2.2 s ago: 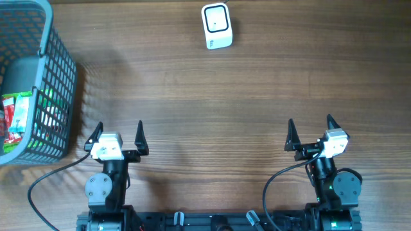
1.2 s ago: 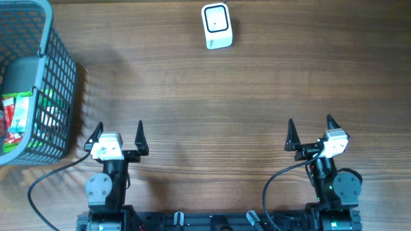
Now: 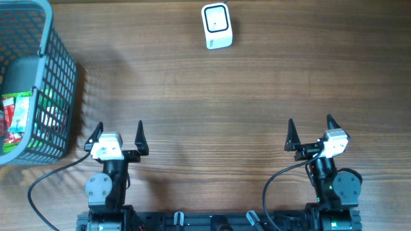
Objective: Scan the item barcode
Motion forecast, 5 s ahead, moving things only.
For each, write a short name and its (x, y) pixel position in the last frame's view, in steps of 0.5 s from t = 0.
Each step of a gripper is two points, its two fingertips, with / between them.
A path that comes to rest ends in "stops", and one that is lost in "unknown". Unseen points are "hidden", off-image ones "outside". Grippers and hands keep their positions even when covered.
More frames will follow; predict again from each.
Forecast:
robot's left gripper: (104, 123)/(139, 122) (104, 123)/(139, 122) (104, 123)/(139, 122) (121, 129)/(150, 129) (115, 130)/(148, 124) (84, 69)/(123, 63) outside/(7, 61) outside/(13, 88) (5, 112)/(36, 92) (15, 104)/(44, 94) (32, 111)/(55, 105)

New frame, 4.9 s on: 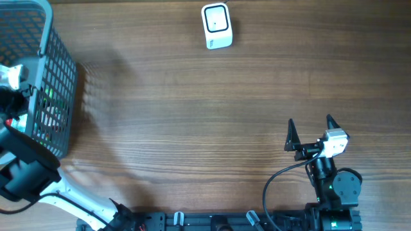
small jar with green lid: (49, 113) (49, 113) (49, 113) (49, 113) (43, 109) (17, 91) (1, 71) (43, 65) (139, 82) (189, 105) (195, 120)
robot's left gripper: (30, 110)/(53, 104) (42, 111)/(57, 106) (46, 114)/(64, 108) (43, 118)/(68, 110) (47, 117)/(63, 112) (24, 100)/(41, 95) outside (22, 45)/(47, 41) (137, 73)/(156, 77) (189, 101)/(206, 104) (188, 115)/(205, 115)

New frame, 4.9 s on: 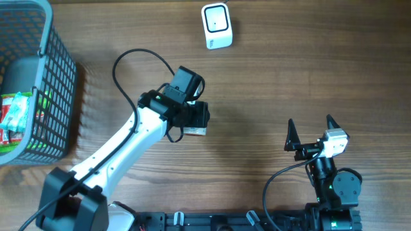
robot's left gripper: (189, 115)/(206, 116) (189, 120)/(205, 120) (188, 123)/(210, 123) (186, 118)/(214, 118) (160, 71)/(194, 73) (32, 31)/(75, 17) outside outside/(29, 104) (7, 123)/(40, 112) (10, 122)/(44, 114) (14, 124)/(45, 118)

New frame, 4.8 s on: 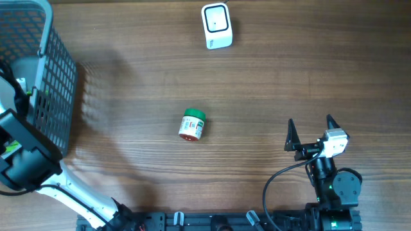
green-edged candy bag: (24, 122) (24, 122) (24, 122) (24, 122) (22, 116) (14, 95) hidden (98, 73) (119, 89) (139, 111) (146, 119)
light teal packet: hidden hidden hidden hidden hidden hidden hidden (74, 51) (97, 65) hidden (149, 103)
robot's left gripper: (12, 124)/(46, 117) (19, 124)/(42, 120) (14, 125)/(48, 118) (25, 126)/(44, 121) (34, 123)/(34, 123) (10, 91)/(10, 91) outside (61, 67)/(61, 67) (117, 90)/(118, 90) (141, 110)/(141, 110) (145, 115)/(163, 112)

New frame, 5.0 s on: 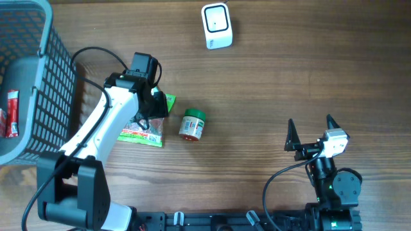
green-edged candy bag: (146, 119) (146, 119) (146, 119) (145, 120) (141, 123) stops
robot's left gripper: (145, 115)/(163, 112) (140, 92)/(164, 88) (151, 97)/(154, 97) (148, 108)/(161, 104) (143, 110)/(171, 103) (153, 99)/(156, 98) (152, 112)/(152, 112) (147, 111)/(147, 111) (144, 118)/(150, 116) (144, 117)/(151, 114) (143, 119)/(154, 114)

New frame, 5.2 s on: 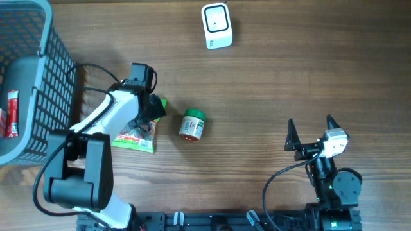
small jar with green lid: (192, 124) (192, 124) (192, 124) (192, 124) (192, 124) (192, 124) (193, 125) (198, 129) (203, 133) stops
light teal packet: hidden (139, 105) (139, 104) (139, 103) (147, 106) (157, 109) (166, 112) (172, 115) (178, 118) stops
robot's left gripper: (139, 121)/(158, 113) (120, 100)/(147, 87) (112, 108)/(124, 97) (121, 112)/(132, 103) (129, 106)/(129, 106) (135, 99)/(135, 99) (162, 113)/(162, 113) (169, 118)/(175, 117) (167, 112)/(168, 112) (175, 122)/(175, 122) (178, 127)/(178, 127)

